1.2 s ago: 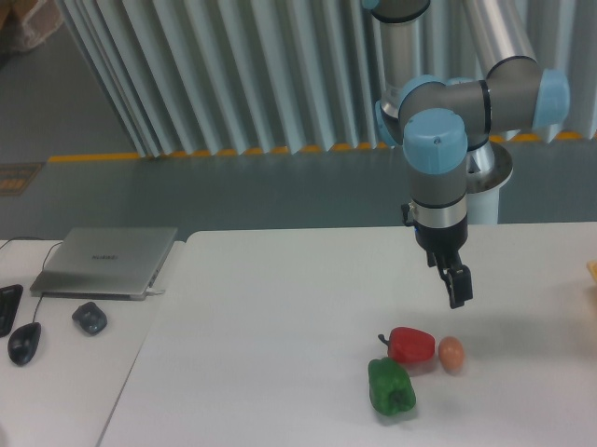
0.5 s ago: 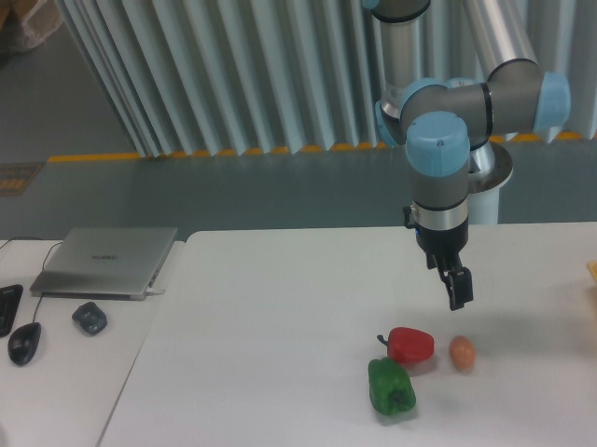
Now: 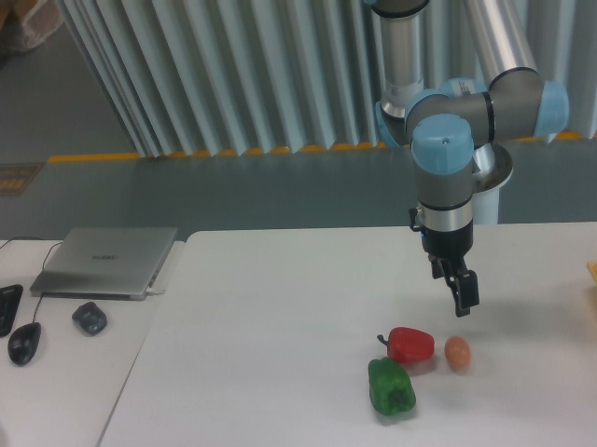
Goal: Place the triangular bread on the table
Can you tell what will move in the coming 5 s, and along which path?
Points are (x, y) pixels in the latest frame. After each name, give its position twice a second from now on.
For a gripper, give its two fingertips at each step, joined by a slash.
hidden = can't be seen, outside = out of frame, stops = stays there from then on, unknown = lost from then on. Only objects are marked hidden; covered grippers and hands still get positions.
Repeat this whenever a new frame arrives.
gripper: (464, 313)/(441, 279) (491, 310)/(465, 277) (554, 310)/(517, 278) outside/(554, 273) outside outside outside outside outside outside outside

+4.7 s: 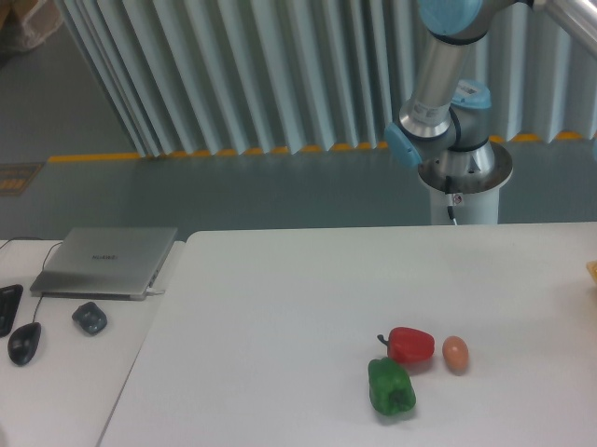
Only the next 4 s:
triangular bread: hidden hidden hidden (595, 269) (538, 288) (526, 308) (527, 320) (517, 333) (517, 333)
gripper: outside outside outside outside (540, 286)/(534, 277) (527, 306)/(521, 297) (528, 321)/(522, 311) (541, 335)/(515, 295) (528, 332)/(502, 293)

